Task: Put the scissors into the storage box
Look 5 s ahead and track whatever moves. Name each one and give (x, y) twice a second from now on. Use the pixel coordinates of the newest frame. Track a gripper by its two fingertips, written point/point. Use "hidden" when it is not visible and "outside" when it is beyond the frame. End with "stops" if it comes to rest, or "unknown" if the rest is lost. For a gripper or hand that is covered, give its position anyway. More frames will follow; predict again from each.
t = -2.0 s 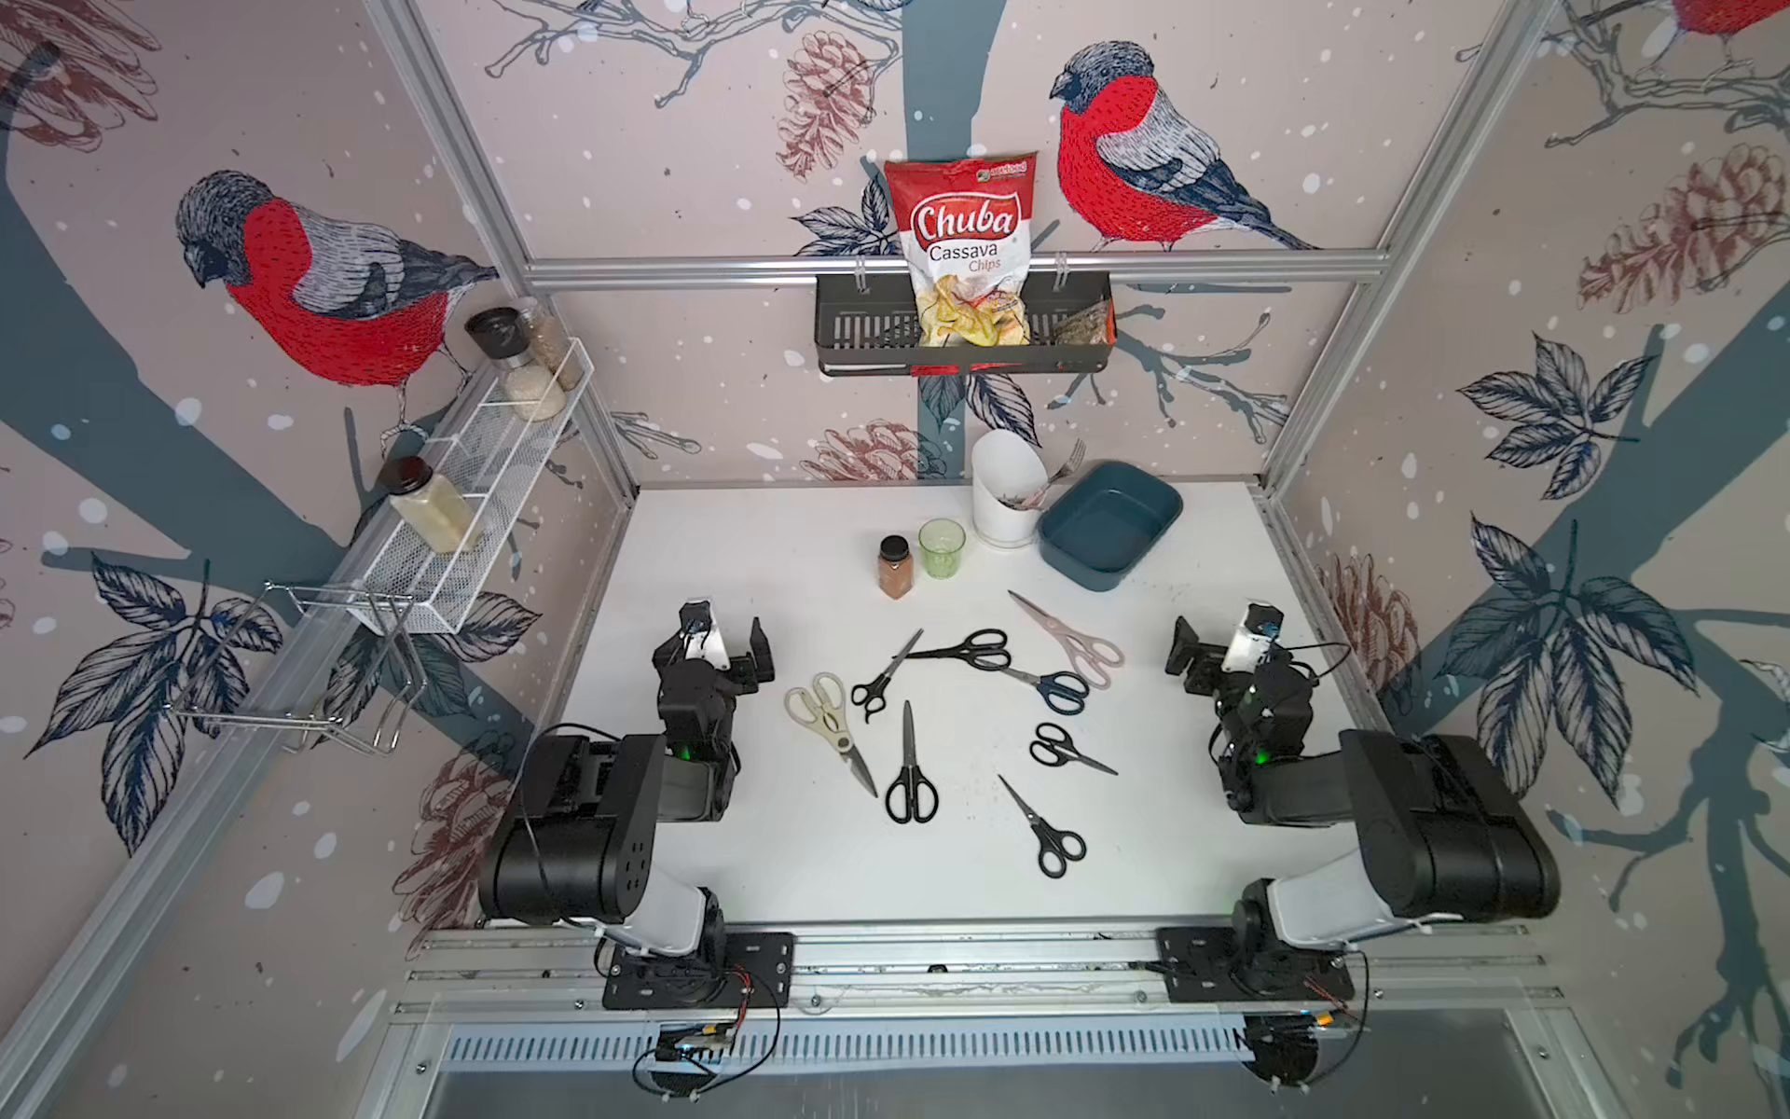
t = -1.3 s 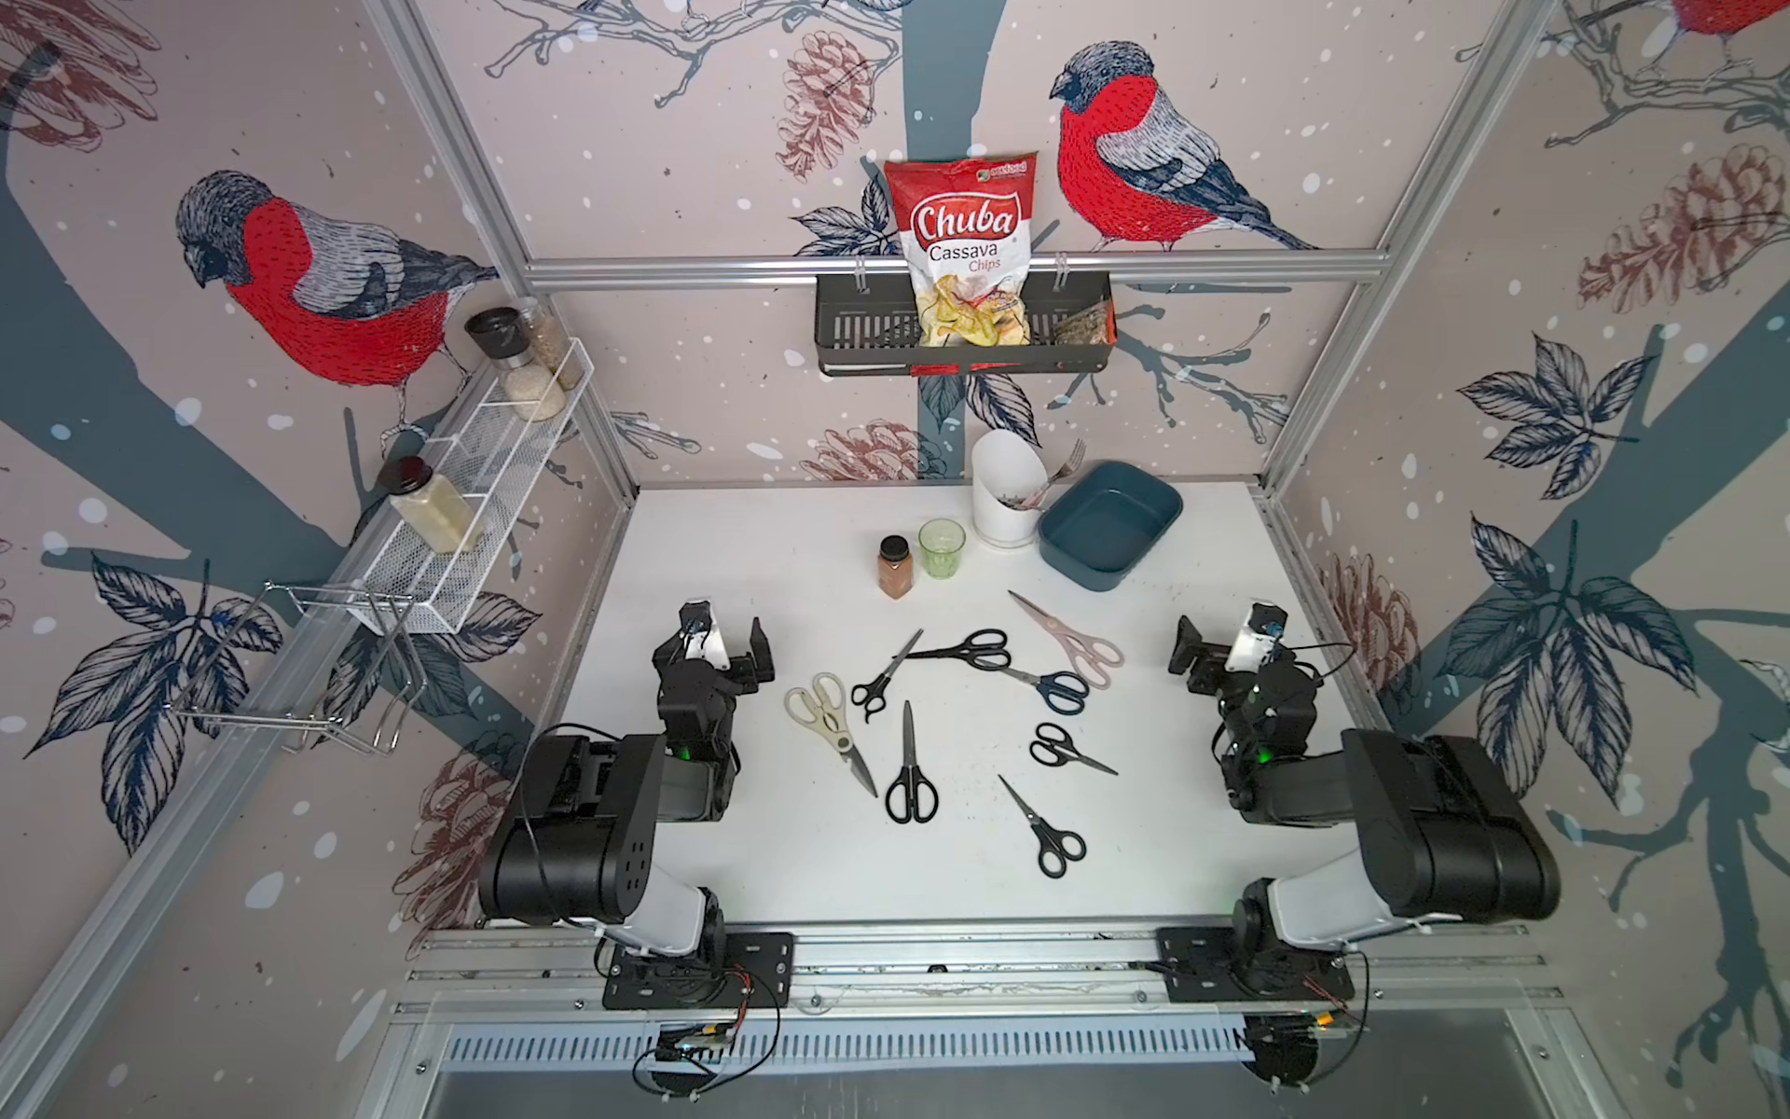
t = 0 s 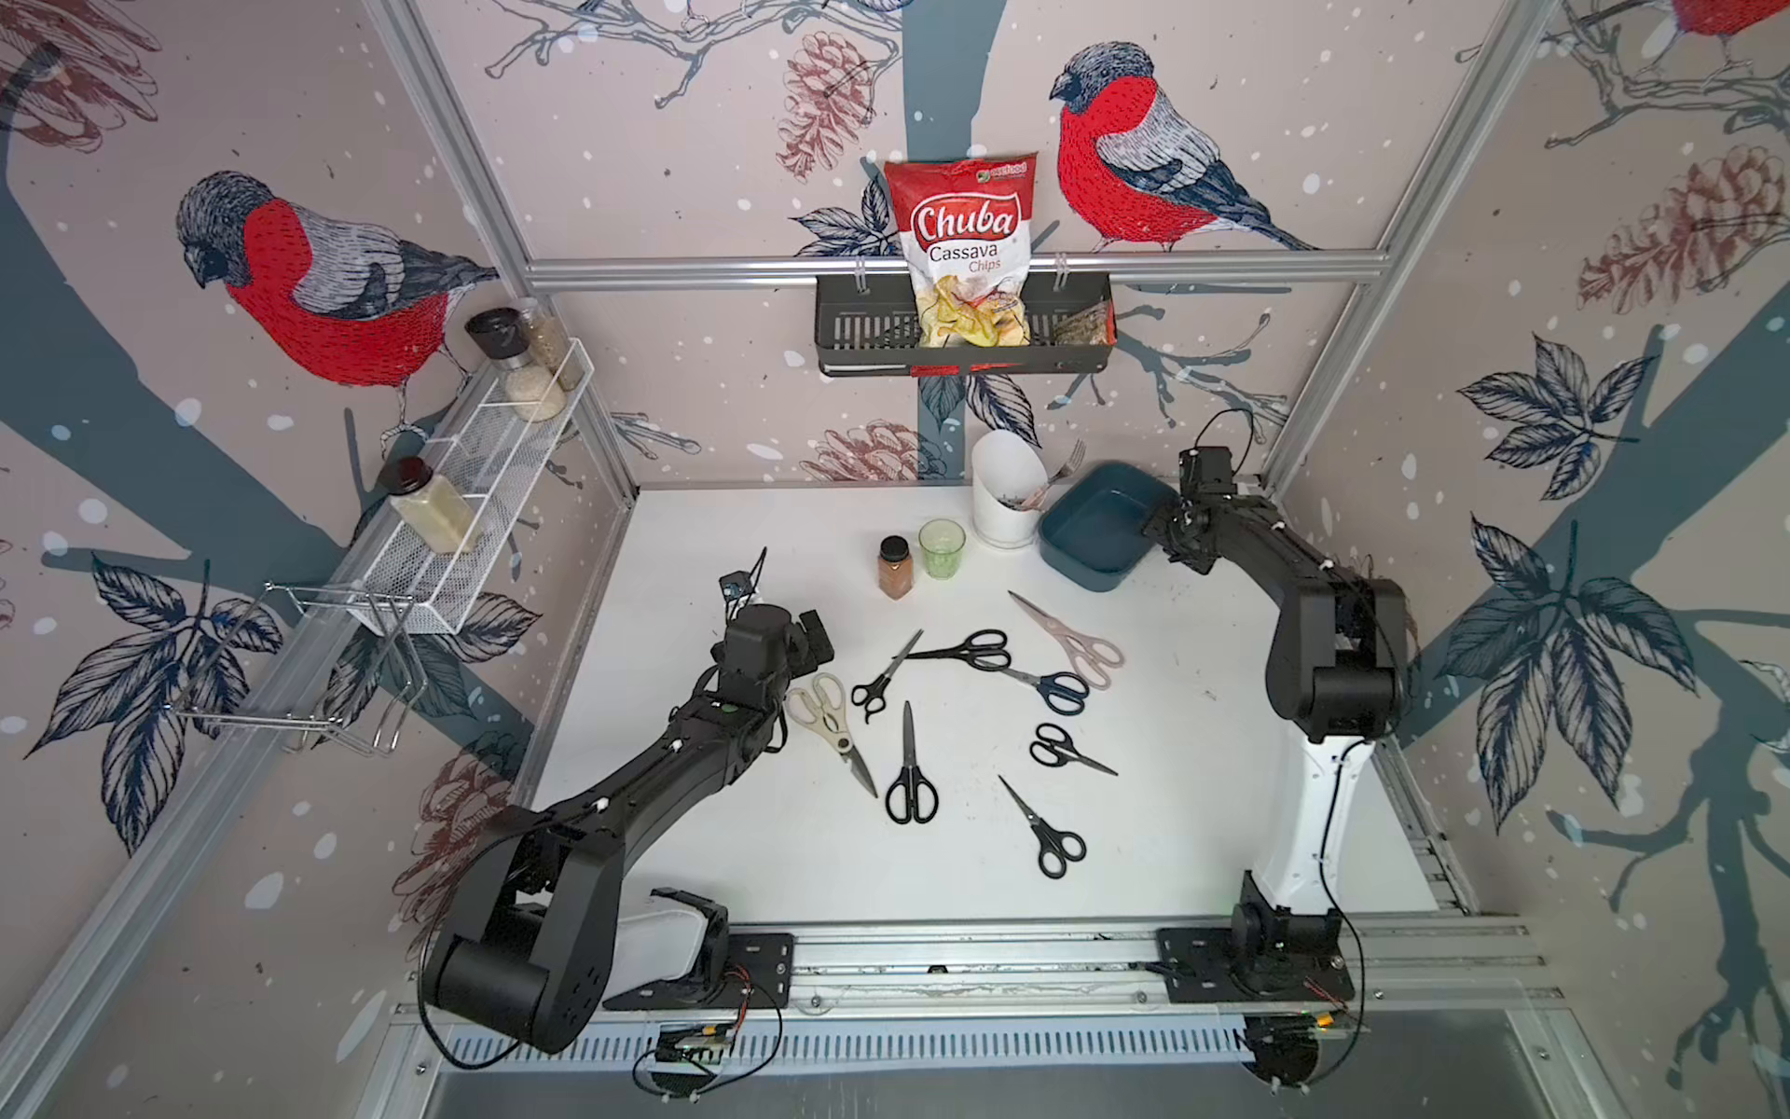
teal storage box: (1108, 523) (1108, 523) (1108, 523) (1130, 547) (1161, 618) (1177, 637) stops
robot's right gripper: (1145, 527)/(1185, 551) (1140, 532)/(1164, 546) (1145, 541)/(1151, 544) (1163, 544)/(1166, 545) (1221, 638)/(1225, 640) (1198, 616)/(1234, 627) (1046, 634)/(1074, 632) (1054, 667)/(1081, 665) (1042, 671)/(1070, 668) (1026, 670)/(1049, 668) (1027, 685)/(1043, 684)

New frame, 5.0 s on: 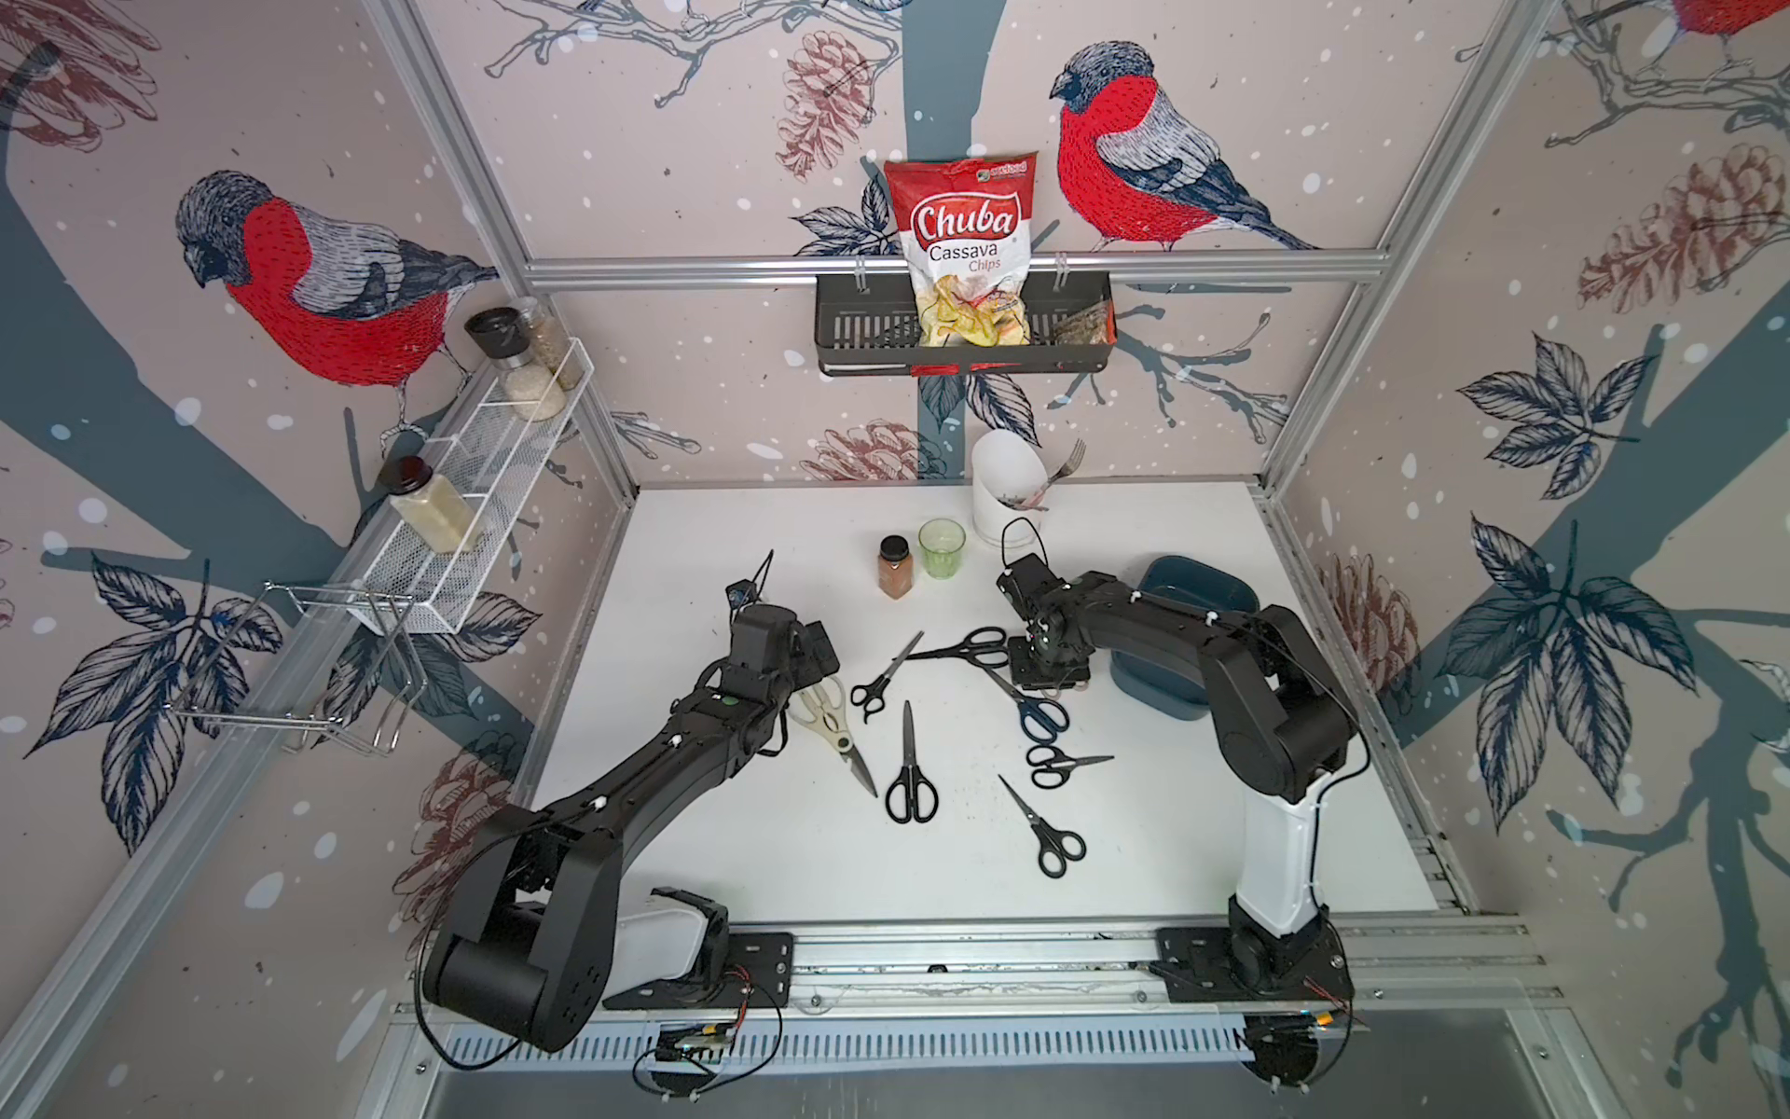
pink scissors: (1054, 643) (1074, 630) (1148, 580) (1215, 613) (1184, 638) (1164, 643) stops
robot's right gripper: (1027, 685)/(1042, 684) (1035, 677)/(1038, 677) (1091, 570)/(1094, 571) (1195, 620)/(1198, 622) (1160, 645)/(1163, 646) (1120, 651)/(1140, 660) (1077, 625)/(1106, 626) (1005, 715)/(1029, 708) (1012, 728)/(1033, 722) (1016, 729)/(1028, 726) (1036, 721)/(1039, 720)

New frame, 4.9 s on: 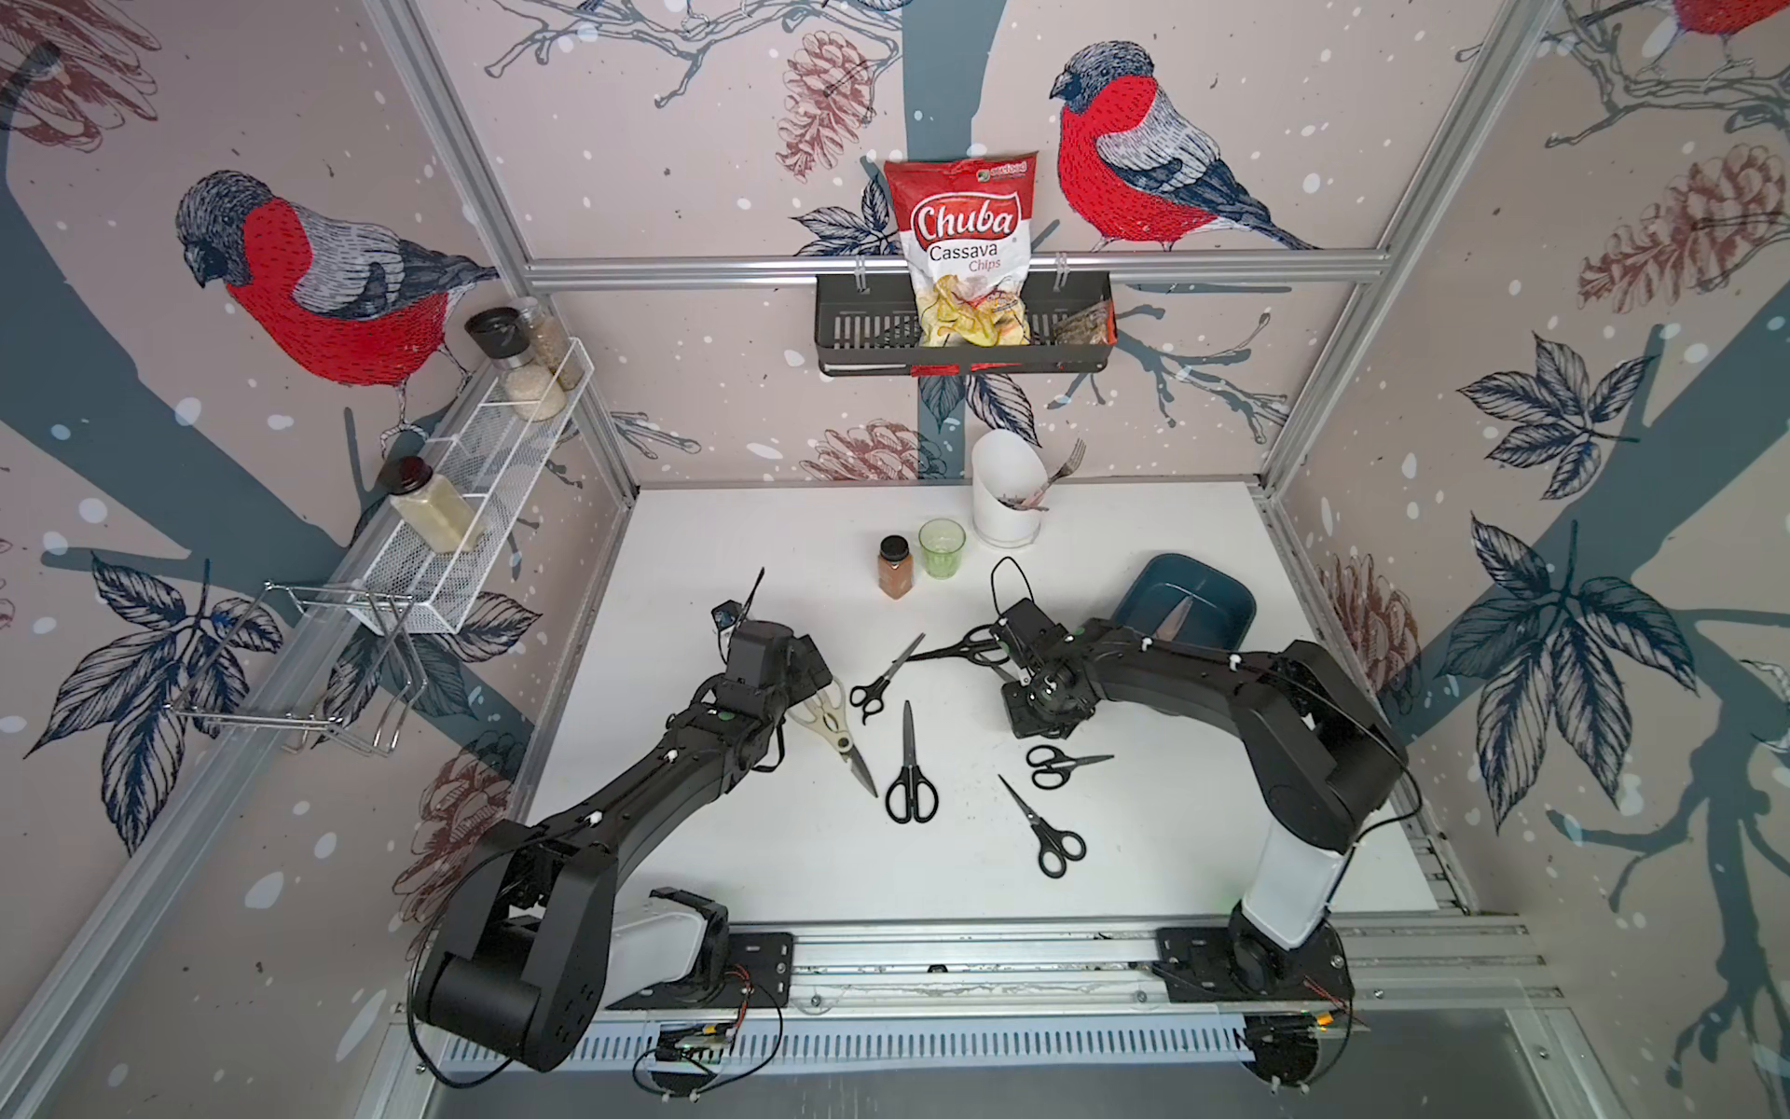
blue-handled scissors: (1035, 699) (1056, 678) (1057, 601) (1156, 588) (1174, 622) (1180, 638) stops
robot's right gripper: (1029, 722)/(1032, 721) (1060, 706)/(1063, 705) (1048, 637)/(1051, 637) (1142, 609)/(1145, 610) (1161, 642)/(1164, 644) (1149, 640)/(1163, 651) (1076, 618)/(1098, 622) (1021, 713)/(1043, 709) (1013, 762)/(1032, 757) (1027, 779)/(1044, 775) (1031, 783)/(1046, 780)

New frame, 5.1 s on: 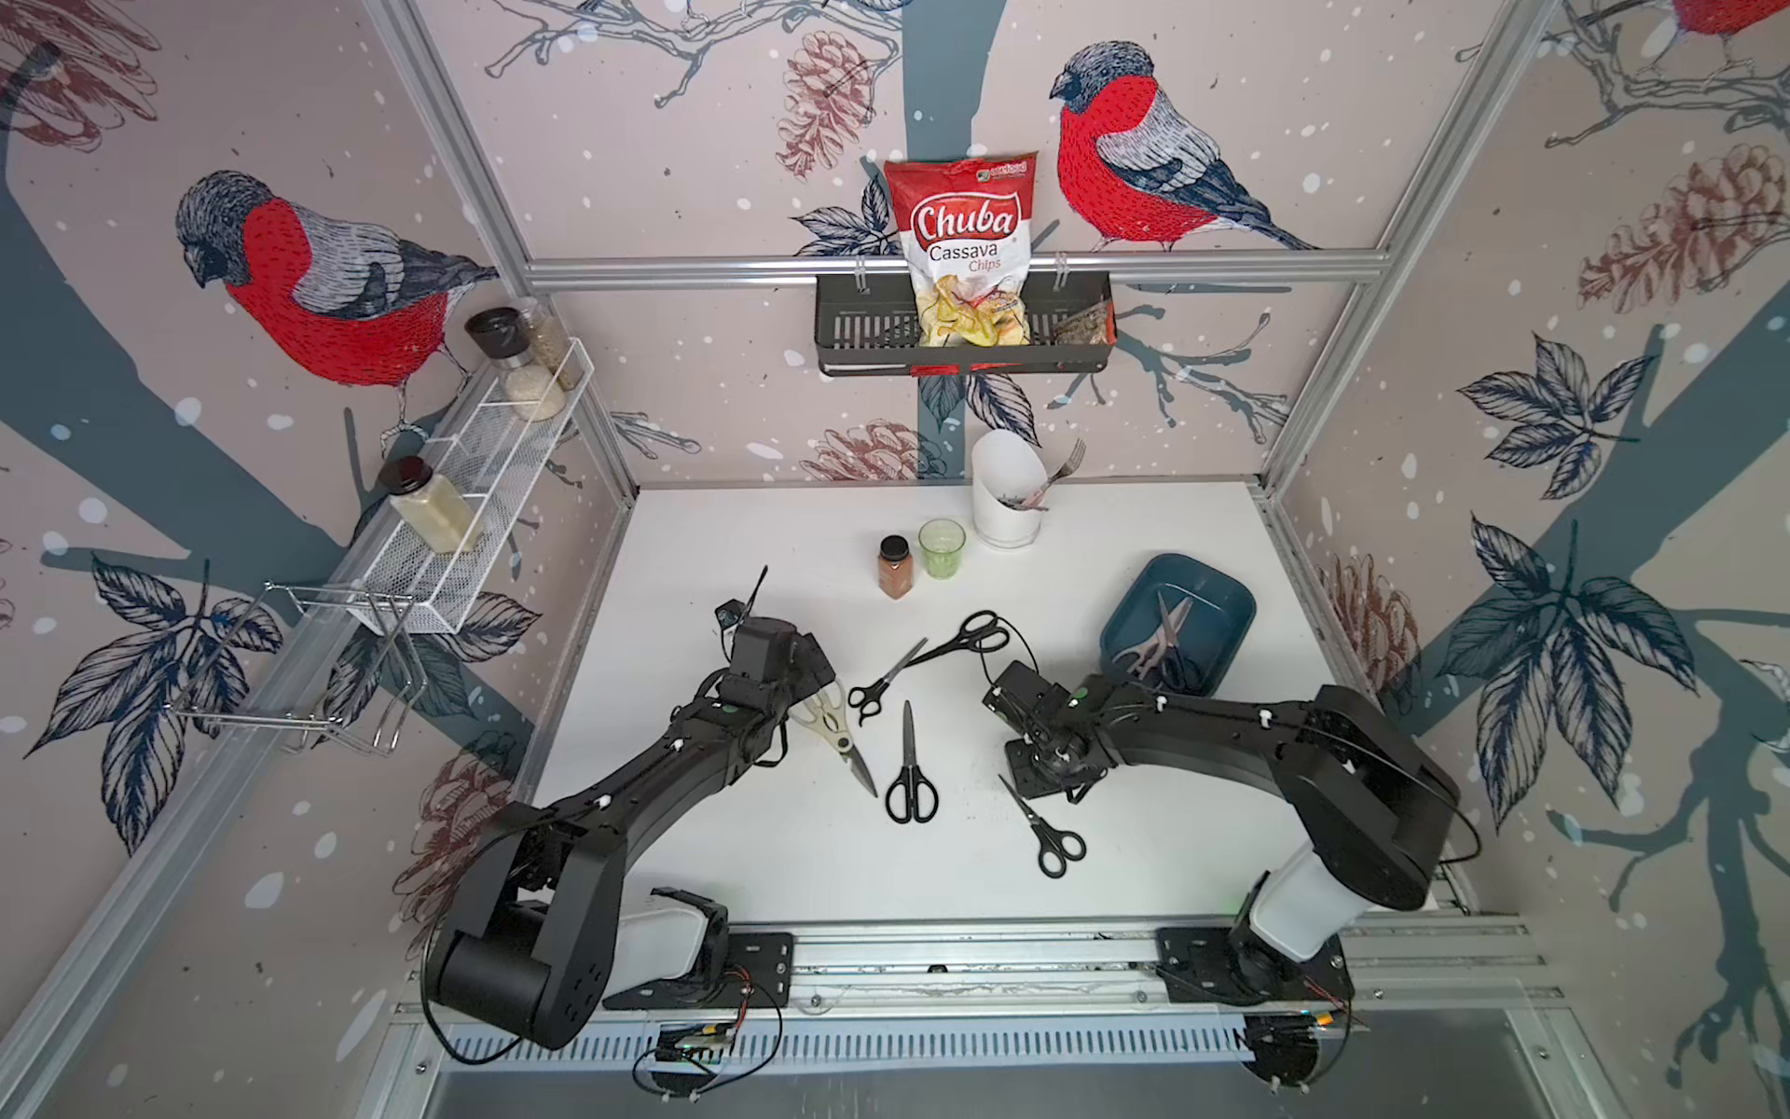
small black scissors: (1063, 764) (1071, 750) (1116, 637) (1180, 597) (1175, 615) stops
robot's right gripper: (1033, 783)/(1044, 781) (1031, 756)/(1035, 756) (1077, 602)/(1081, 603) (1152, 588)/(1155, 590) (1147, 613)/(1149, 615) (1131, 592)/(1149, 601) (1043, 643)/(1075, 641) (1018, 759)/(1048, 747) (1060, 820)/(1081, 813) (1074, 842)/(1092, 837) (1073, 845)/(1088, 842)

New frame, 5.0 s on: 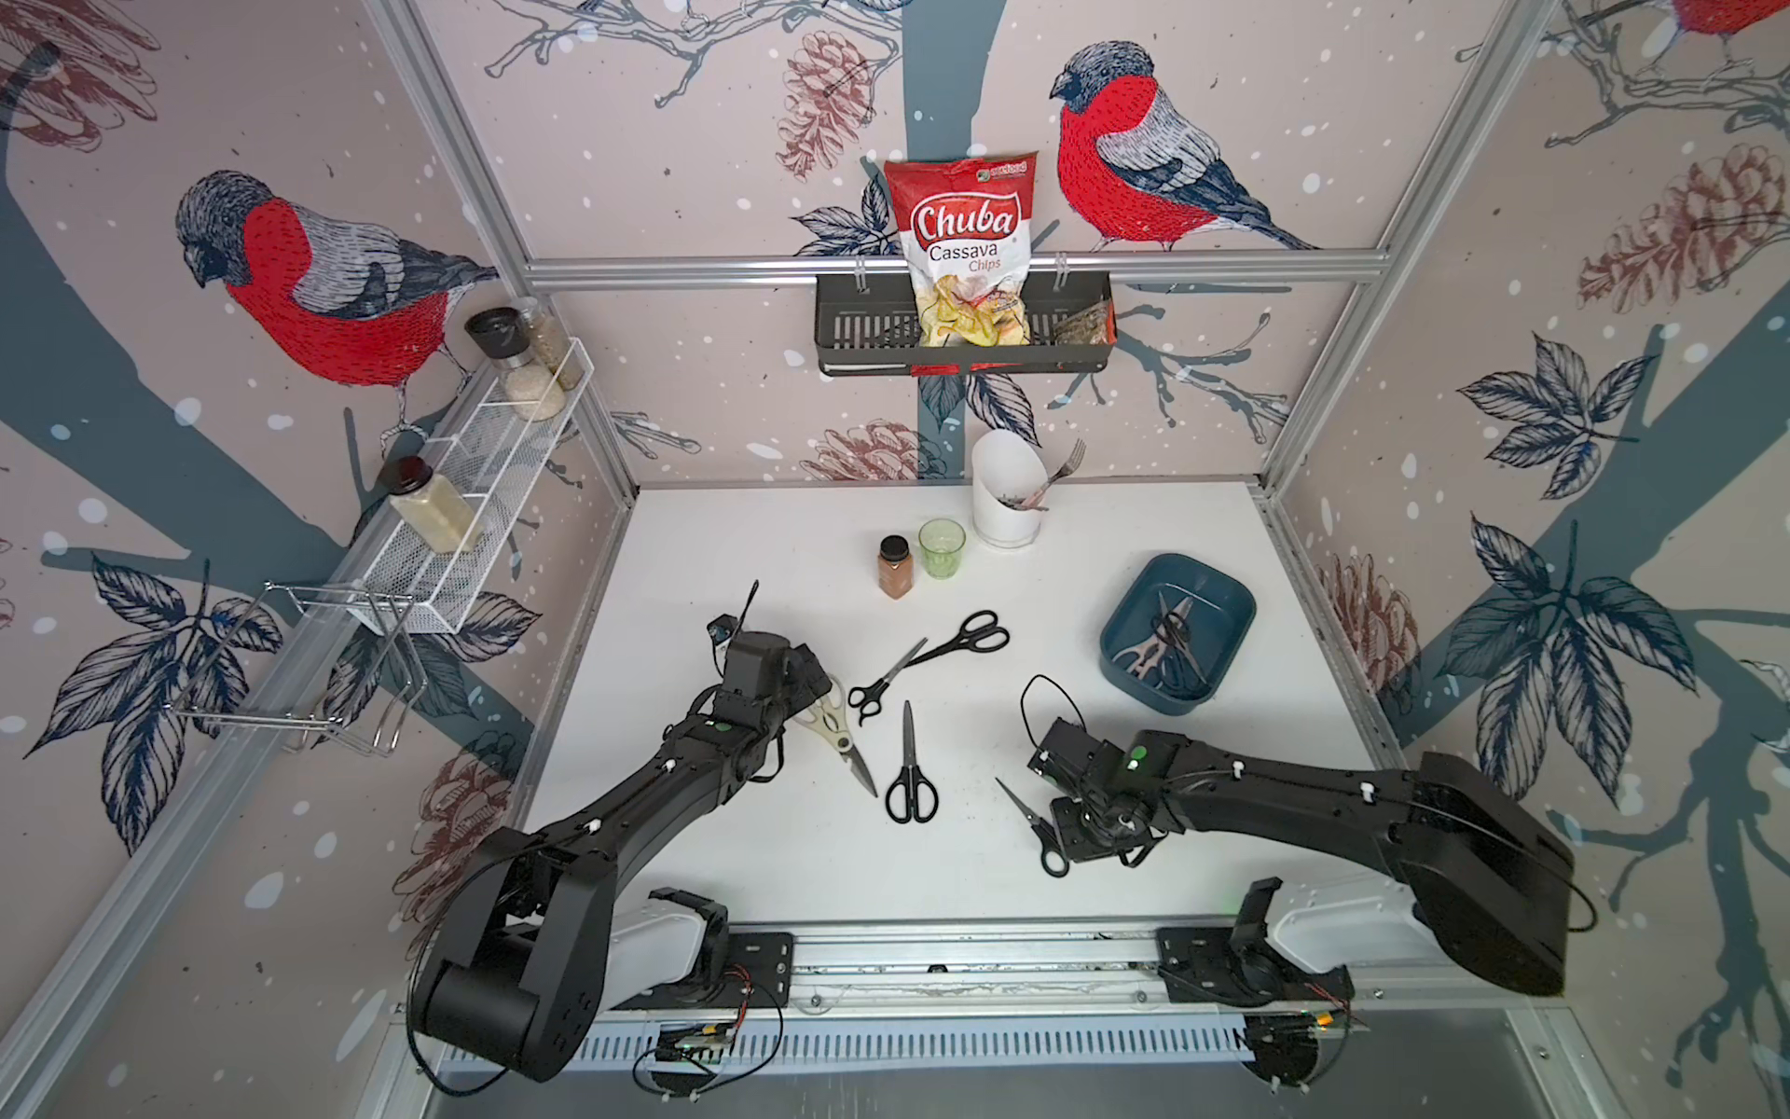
medium black-handled scissors: (1046, 831) (1048, 809) (1103, 674) (1165, 619) (1169, 641) stops
large black-handled scissors: (909, 772) (909, 772) (909, 772) (909, 772) (909, 772) (909, 772) (909, 772) (909, 772) (909, 772) (909, 772) (946, 718)
robot's left gripper: (760, 692)/(814, 659) (759, 691)/(814, 658) (760, 682)/(815, 651) (759, 683)/(817, 655) (754, 693)/(812, 665) (754, 695)/(811, 666) (755, 706)/(812, 676) (751, 713)/(806, 680) (733, 738)/(787, 699) stops
robot's right gripper: (1073, 845)/(1088, 842) (1077, 837)/(1083, 836) (1118, 685)/(1124, 687) (1185, 638)/(1189, 641) (1179, 659)/(1189, 666) (1148, 613)/(1169, 623) (973, 696)/(990, 693) (925, 786)/(942, 780) stops

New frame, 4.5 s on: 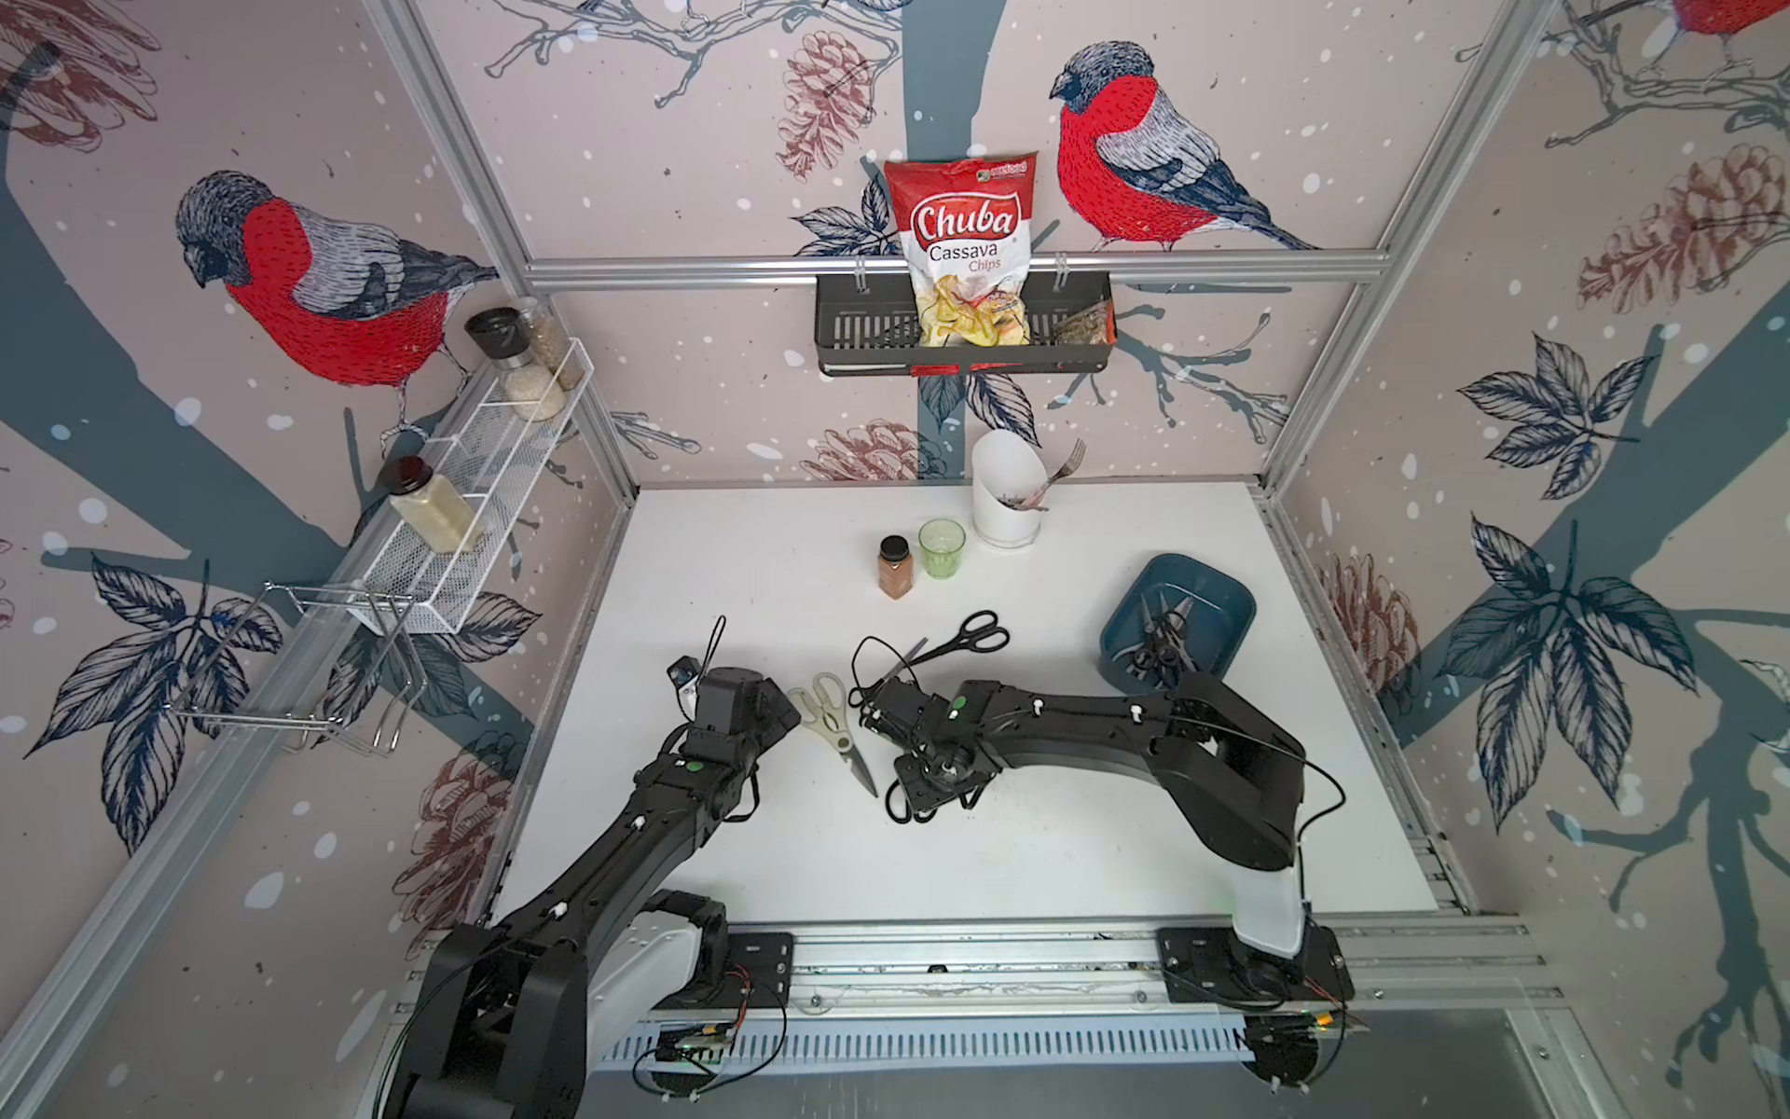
large black-handled scissors: (909, 772) (946, 718) (984, 665) (1102, 607) (1172, 635) (1164, 643) stops
robot's left gripper: (725, 735)/(778, 694) (724, 734)/(777, 692) (731, 723)/(783, 683) (778, 693)/(831, 662) (833, 666)/(890, 648) (842, 676)/(900, 661) (831, 670)/(890, 655) (800, 688)/(860, 670) stops
robot's right gripper: (925, 792)/(938, 787) (933, 789)/(938, 787) (953, 715)/(958, 714) (1095, 616)/(1100, 617) (1181, 646)/(1185, 648) (1168, 638)/(1192, 646) (1065, 602)/(1091, 602) (1008, 632)/(1035, 635) (994, 638)/(1015, 643) (997, 629)/(1010, 633) (997, 619)/(1010, 622)

